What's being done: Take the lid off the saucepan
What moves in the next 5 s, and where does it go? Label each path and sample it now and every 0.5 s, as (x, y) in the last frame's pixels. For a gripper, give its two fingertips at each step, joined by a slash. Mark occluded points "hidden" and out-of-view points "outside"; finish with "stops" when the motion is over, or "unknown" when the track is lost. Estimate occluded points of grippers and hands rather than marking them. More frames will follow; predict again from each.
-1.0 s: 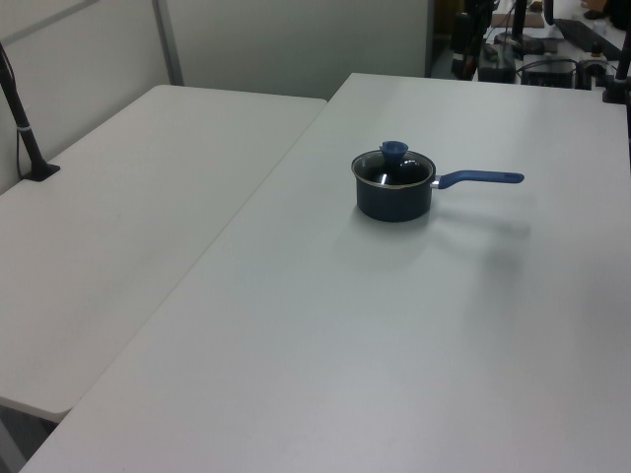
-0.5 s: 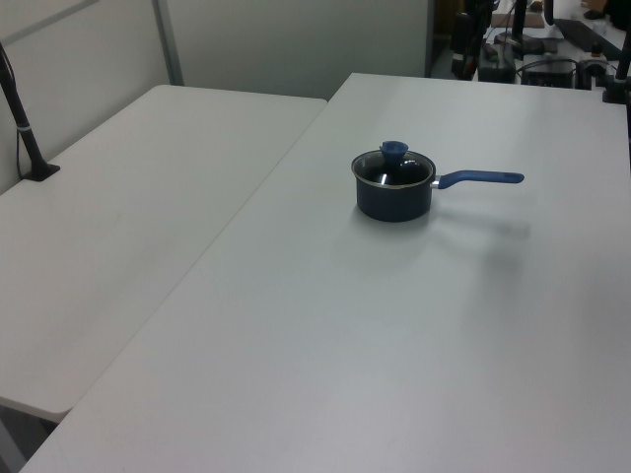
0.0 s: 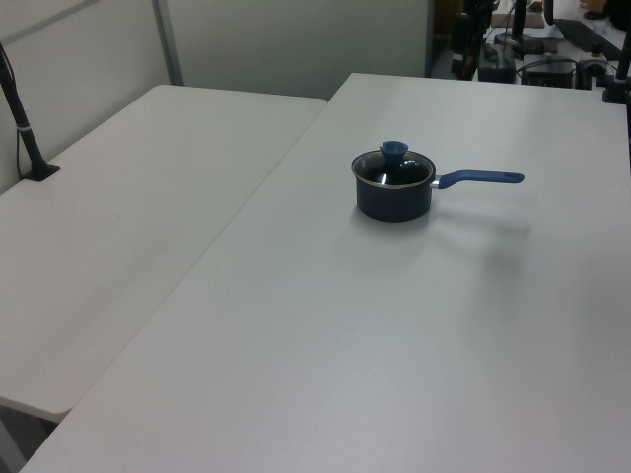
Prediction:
glass lid with blue knob: (393, 167) (393, 167) (393, 167) (393, 167) (393, 167) (389, 167) (397, 152) (451, 118) (500, 145) (502, 166) (501, 166)
gripper: (472, 58)/(457, 74) (463, 64)/(451, 81) (421, 93)/(402, 109) (407, 129)/(384, 146) (401, 143)/(379, 162) (397, 148)/(380, 161) (402, 135)/(387, 147) (457, 97)/(447, 112) (501, 125)/(496, 143) (504, 140)/(499, 161) (489, 75)/(474, 98)

